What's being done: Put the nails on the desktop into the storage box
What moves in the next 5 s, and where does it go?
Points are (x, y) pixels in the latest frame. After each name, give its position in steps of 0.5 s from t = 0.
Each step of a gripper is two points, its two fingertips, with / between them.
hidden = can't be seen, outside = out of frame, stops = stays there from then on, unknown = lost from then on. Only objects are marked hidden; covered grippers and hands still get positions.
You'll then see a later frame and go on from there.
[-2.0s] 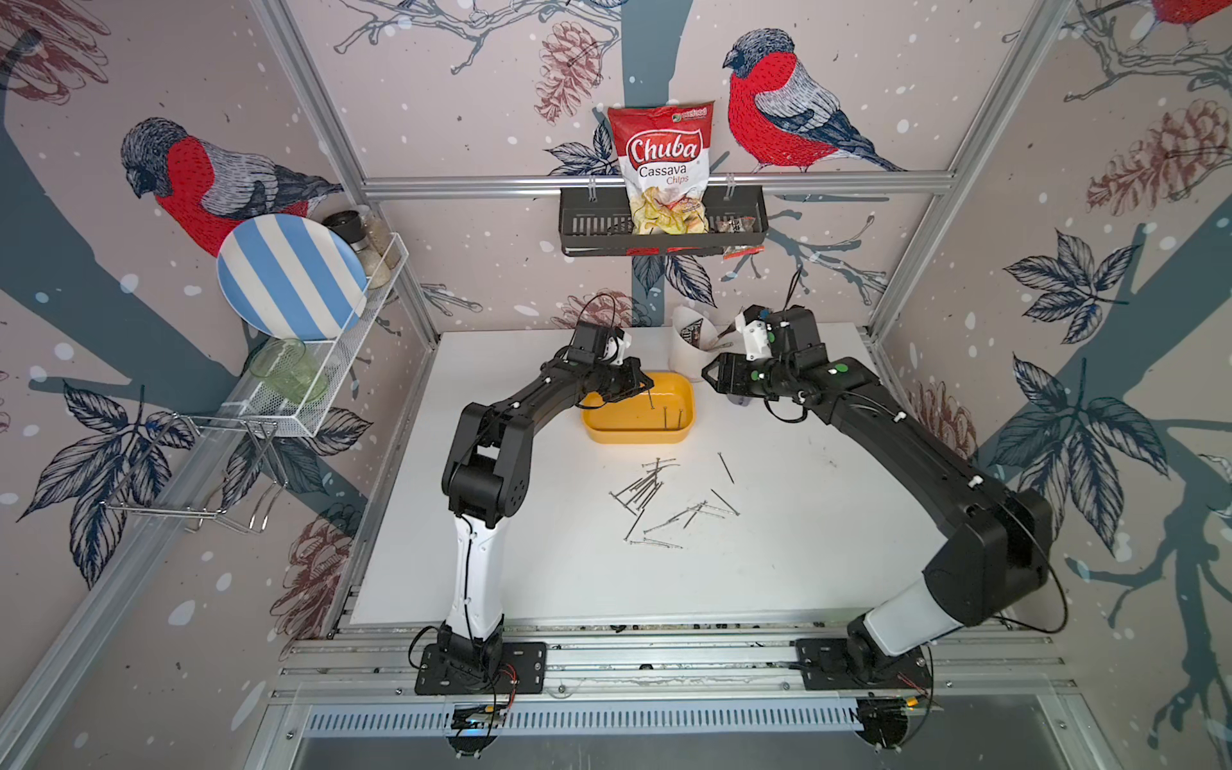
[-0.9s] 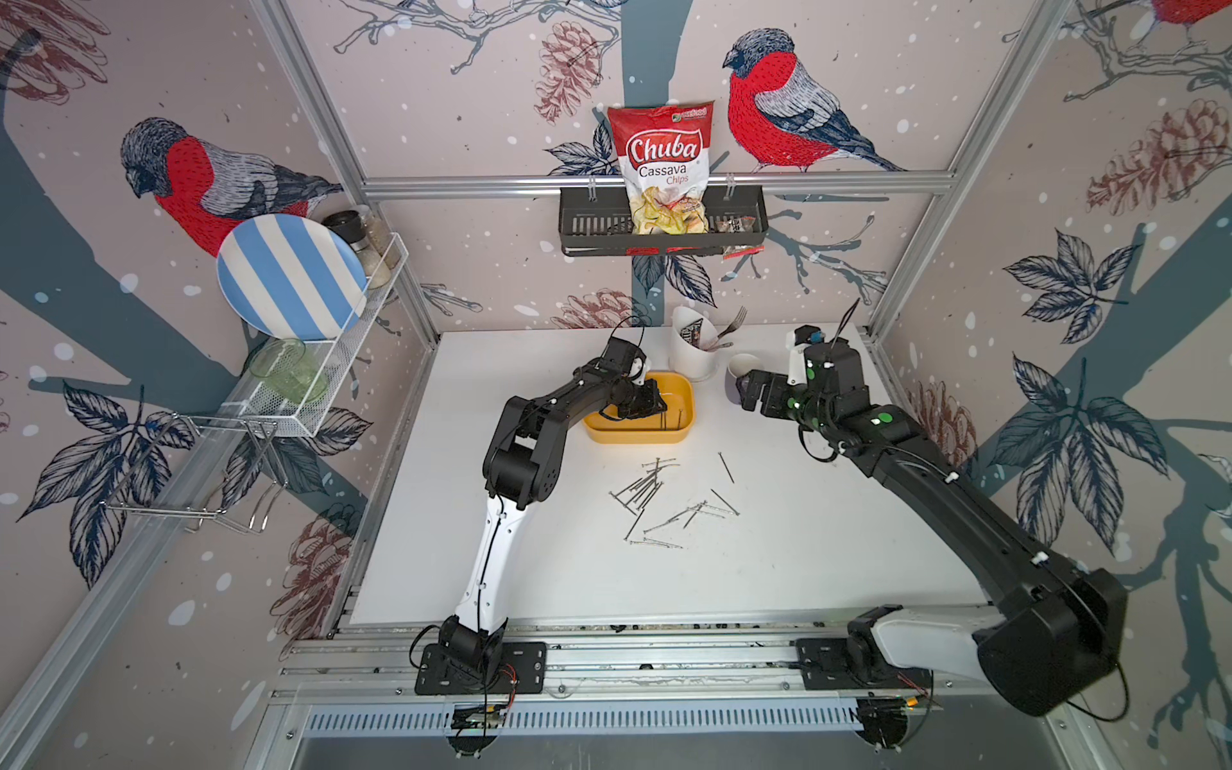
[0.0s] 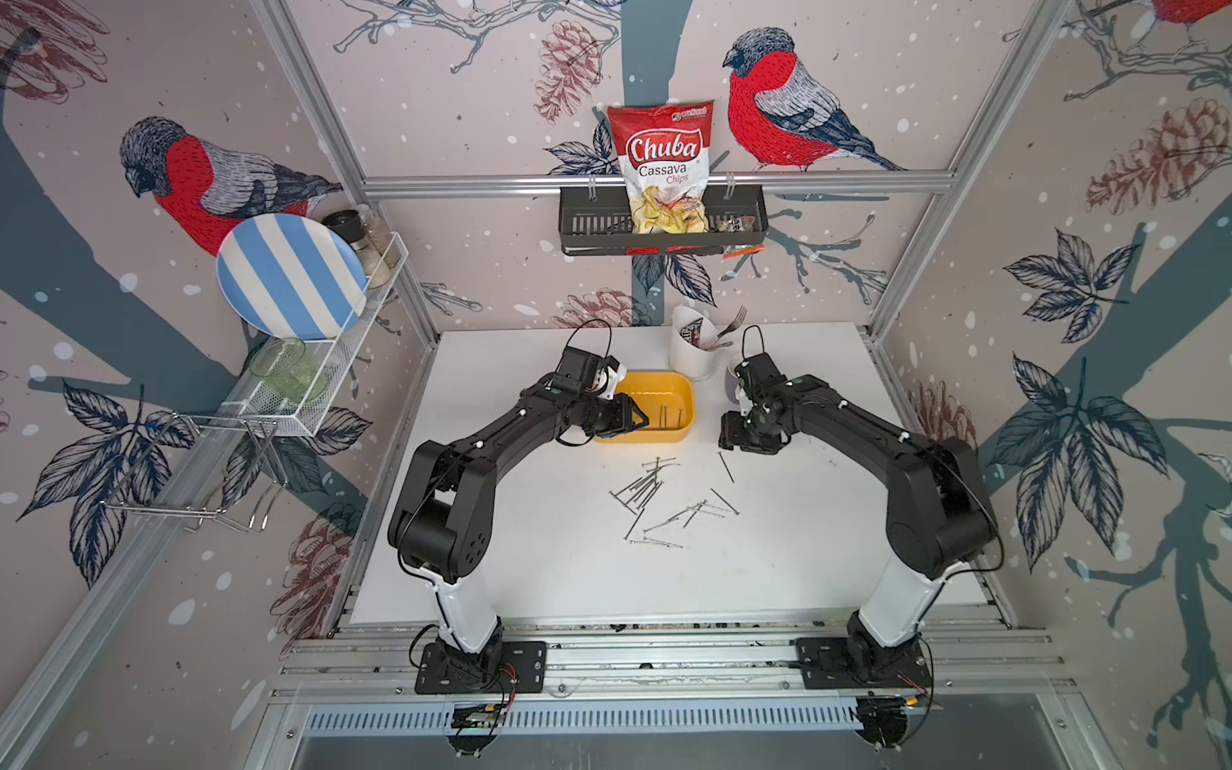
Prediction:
thin grey nail: (726, 466) (726, 466) (725, 466) (721, 465) (736, 444) (709, 418) (685, 415) (677, 415) (673, 408) (661, 385) (657, 399)
left gripper: (649, 418)/(643, 425) (642, 424)/(636, 432) (636, 429)/(630, 439) (644, 423)/(638, 433) (655, 415)/(649, 424) (677, 401)/(671, 411) (685, 397)/(680, 406) (683, 397)/(680, 404) (678, 392)/(676, 397) (665, 373)/(663, 379) (661, 385)/(659, 391)
right gripper: (720, 443)/(733, 449) (718, 458)/(731, 459) (716, 472)/(729, 470) (717, 470)/(723, 468) (732, 444)/(737, 444) (706, 415)/(709, 420) (682, 409)/(685, 415) (673, 412)/(678, 416) (677, 405)/(683, 413) (701, 385)/(709, 395) (709, 389)/(717, 399)

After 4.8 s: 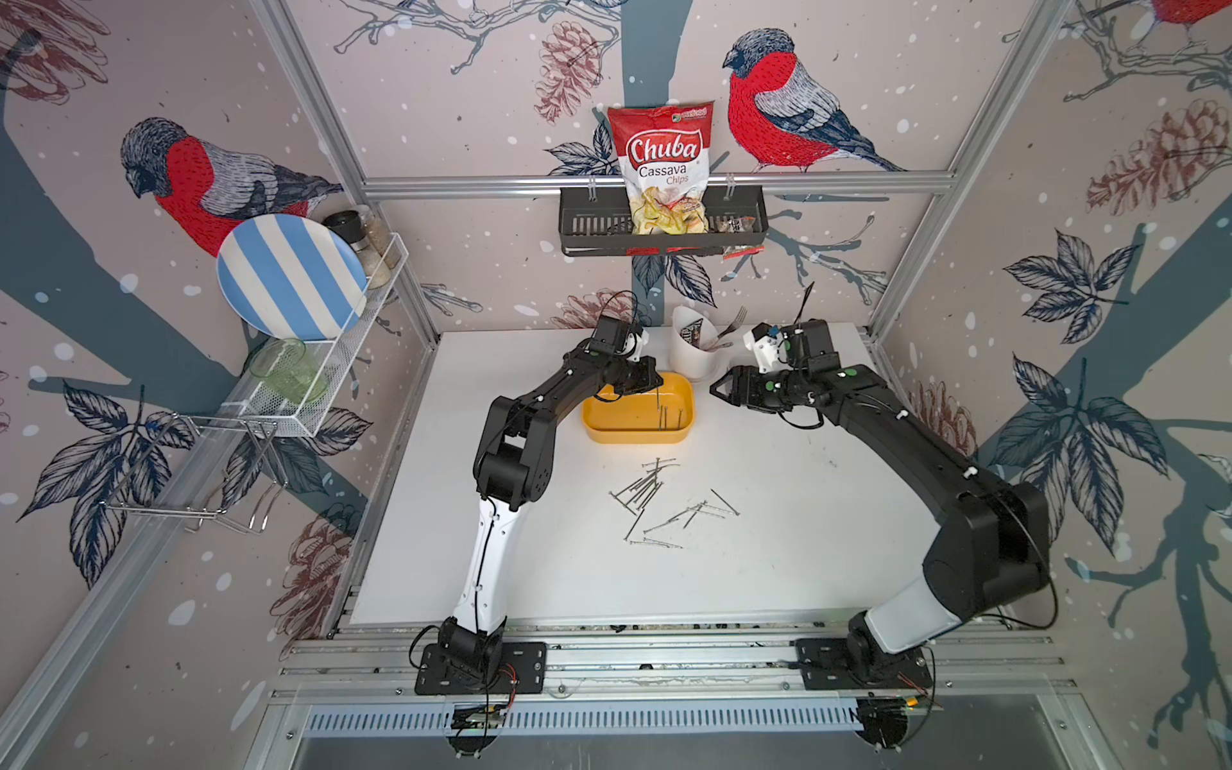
thin grey nail: (724, 501) (724, 501) (724, 501) (724, 501) (724, 501) (724, 501) (724, 501) (728, 500) (726, 482) (711, 442) (692, 416)
left gripper: (662, 379)/(660, 385) (660, 395)/(656, 400) (662, 397)/(658, 402) (659, 394)/(653, 402) (651, 400)/(644, 409) (641, 413)/(635, 423) (636, 423)/(630, 433) (635, 425)/(629, 435) (641, 421)/(635, 431) (656, 410)/(650, 420) (671, 408)/(666, 418)
right gripper: (708, 387)/(716, 397) (710, 393)/(718, 402) (708, 397)/(716, 406) (700, 406)/(708, 417) (703, 448)/(713, 456) (709, 487)/(721, 490) (714, 502)/(726, 501) (722, 504)/(728, 502) (722, 483)/(727, 482) (708, 438)/(711, 440) (690, 409)/(692, 413)

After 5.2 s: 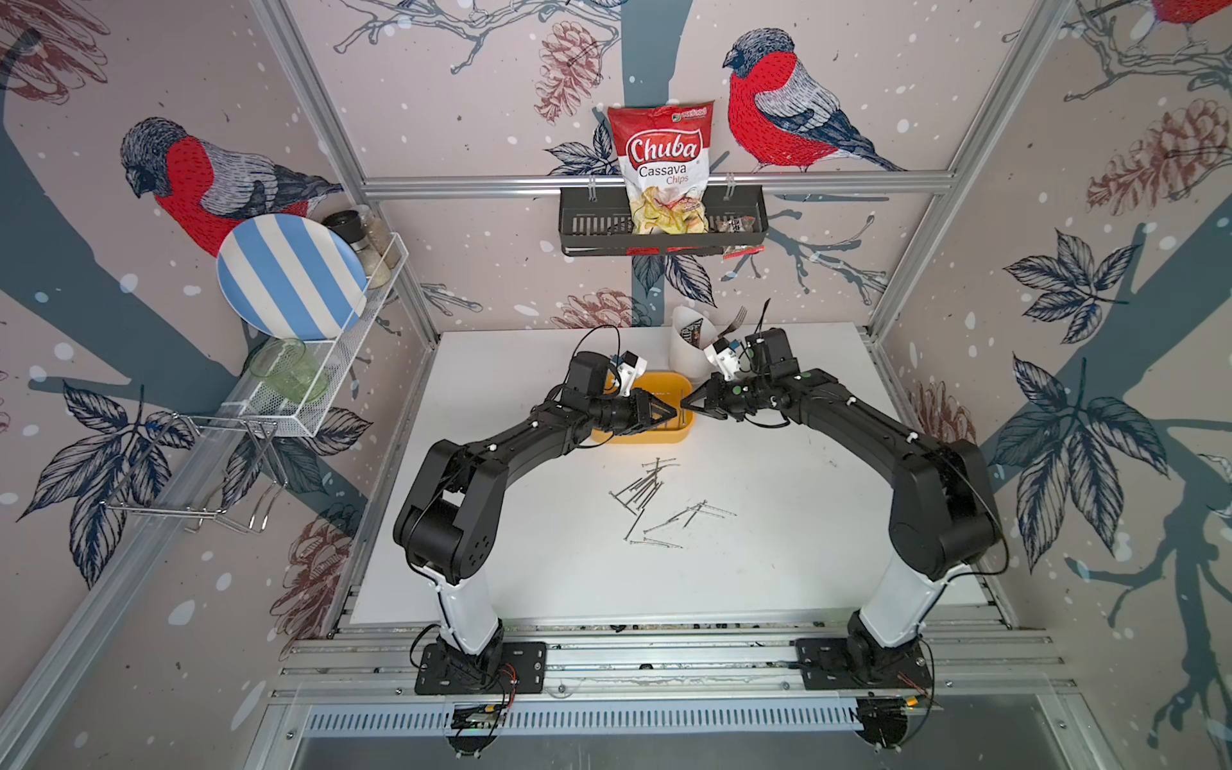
thin grey nail: (683, 410) (680, 408) (680, 408) (655, 408) (641, 409) (643, 414) stops
left gripper: (678, 410)/(672, 420) (687, 408)/(681, 416) (685, 410)/(683, 414) (658, 403)/(656, 408) (643, 405)/(640, 411) (645, 416)/(642, 421) (654, 414)/(651, 420) (653, 409)/(646, 418) (639, 410)/(631, 420) (632, 434)/(624, 443) (635, 437)/(627, 446)
right gripper: (681, 402)/(683, 406) (678, 400)/(680, 404) (676, 398)/(680, 404) (684, 391)/(691, 402) (696, 393)/(704, 402) (701, 399)/(709, 408) (703, 400)/(710, 410) (699, 409)/(707, 419) (693, 450)/(703, 459) (694, 504)/(706, 507) (701, 510)/(713, 513)

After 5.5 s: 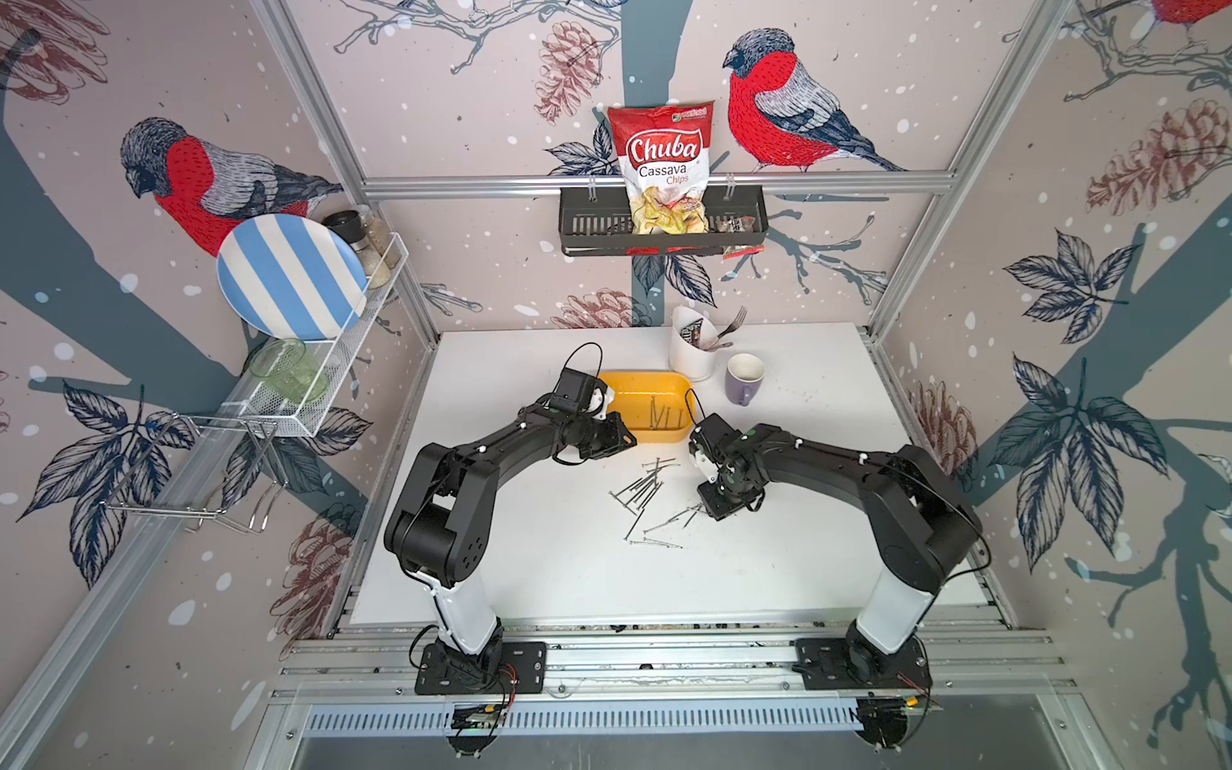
thin grey nail: (720, 508) (720, 508) (720, 508) (720, 508) (720, 508) (720, 508) (717, 508) (715, 499) (714, 487) (694, 424) (666, 406)
right gripper: (708, 516)/(720, 518) (710, 516)/(717, 516) (710, 511)/(721, 513) (708, 511)/(719, 514) (705, 512)/(716, 516) (709, 514)/(718, 516) (710, 514)/(717, 514) (710, 503)/(716, 503) (710, 490)/(716, 490) (692, 421)/(696, 423) (664, 397)/(668, 398)

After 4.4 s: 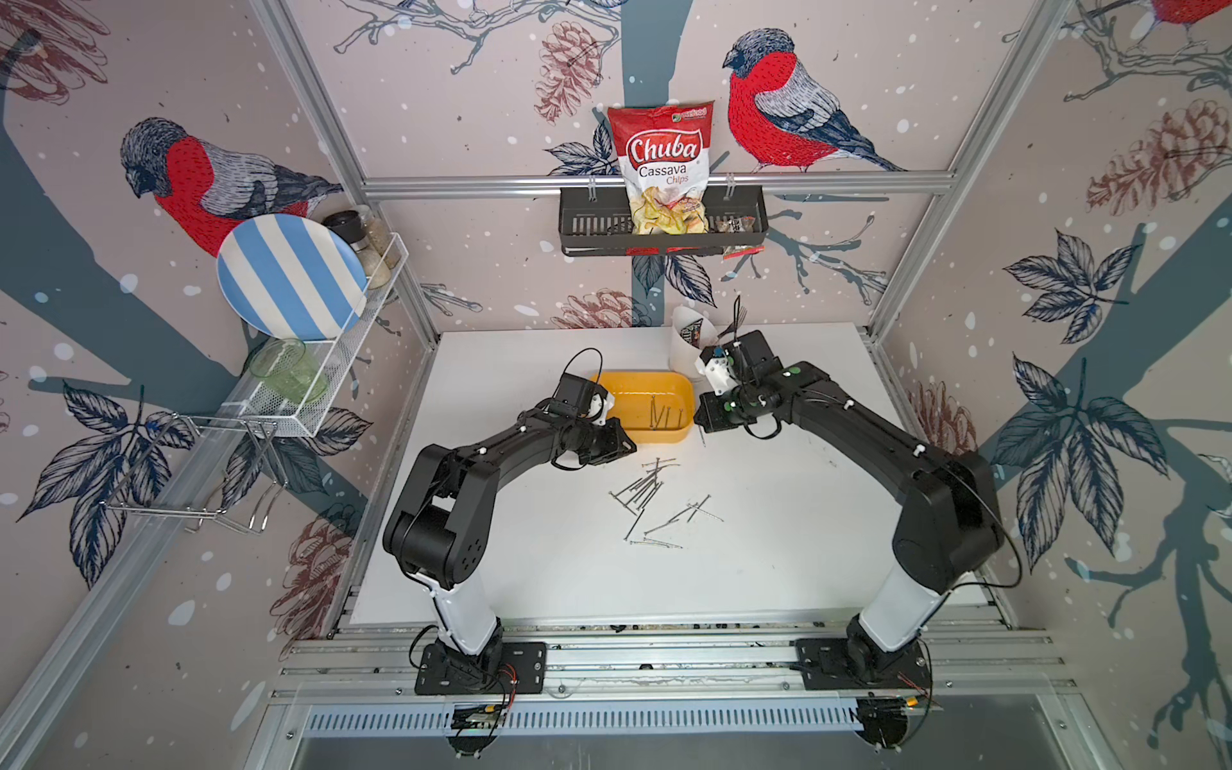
thin grey nail: (701, 429) (668, 404) (660, 412) stops
thin grey nail: (708, 512) (708, 512) (708, 512) (708, 512) (708, 512) (708, 512) hidden hidden hidden hidden (683, 436)
left gripper: (637, 445)/(629, 454) (629, 441)/(622, 450) (620, 447)/(612, 454) (618, 449)/(611, 457) (624, 462)/(616, 470) (633, 473)/(624, 483) (640, 476)/(631, 486) (645, 474)/(635, 485) (647, 473)/(637, 483) (647, 474)/(637, 485) (641, 460)/(633, 470)
right gripper: (699, 427)/(703, 429) (666, 395)/(670, 397) (658, 404)/(662, 406) (657, 407)/(667, 411) (678, 447)/(689, 451) (697, 491)/(709, 496) (698, 515)/(710, 520) (699, 524)/(709, 527) (700, 525)/(707, 527) (696, 518)/(702, 520) (681, 434)/(685, 438)

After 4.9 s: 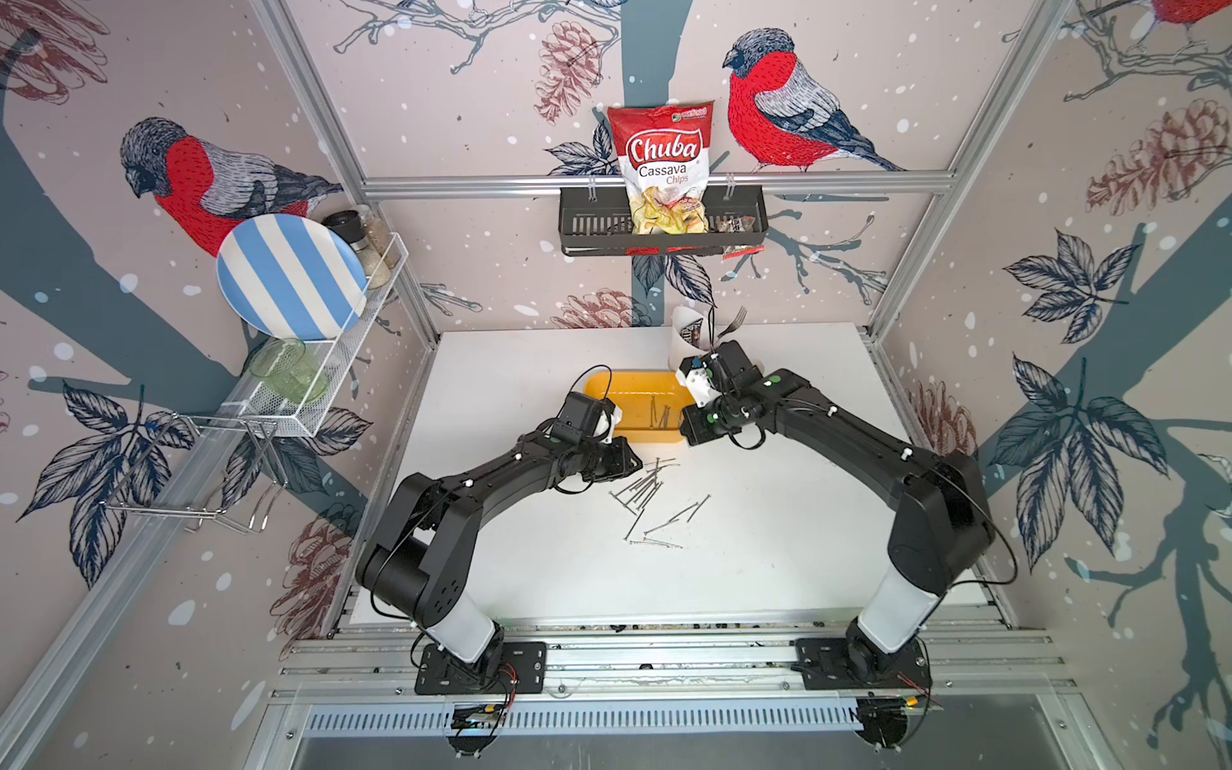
thin grey nail: (685, 439) (669, 419) (663, 412) (666, 416) (667, 416) (668, 416) (668, 416) hidden hidden hidden hidden
left gripper: (643, 462)/(635, 472) (625, 449)/(618, 459) (614, 441)/(607, 451) (620, 443)/(612, 453) (637, 452)/(627, 462) (654, 461)/(643, 470) (663, 468)/(649, 475) stops
right gripper: (683, 437)/(687, 441) (667, 413)/(671, 416) (660, 407)/(666, 409) (669, 416)/(677, 419) (683, 420)/(692, 426) (697, 425)/(706, 432) (712, 429)/(722, 437) stops

